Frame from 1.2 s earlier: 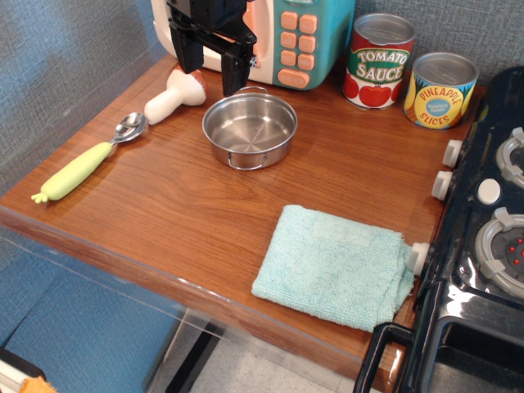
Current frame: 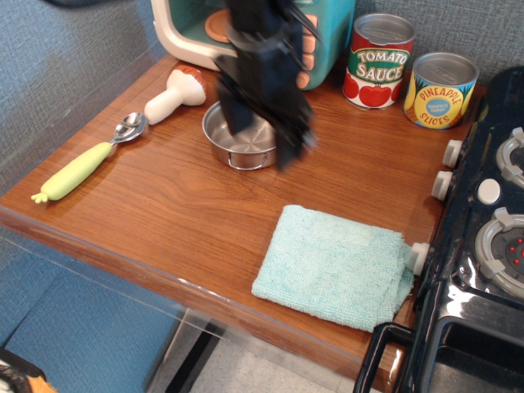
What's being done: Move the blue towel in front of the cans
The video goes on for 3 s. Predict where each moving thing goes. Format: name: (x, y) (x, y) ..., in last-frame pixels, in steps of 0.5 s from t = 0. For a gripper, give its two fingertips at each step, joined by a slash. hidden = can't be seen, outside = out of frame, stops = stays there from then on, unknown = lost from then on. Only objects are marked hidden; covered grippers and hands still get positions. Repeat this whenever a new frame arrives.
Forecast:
light blue folded towel: (334, 267) (334, 267) (334, 267) (338, 234) (366, 181) (383, 154) (386, 150)
black robot gripper: (237, 132)/(284, 169) (268, 192)/(317, 232) (300, 251)/(350, 296) (302, 223)/(352, 255) (331, 174)/(379, 198) (350, 143)/(398, 164) (359, 109)/(409, 130)

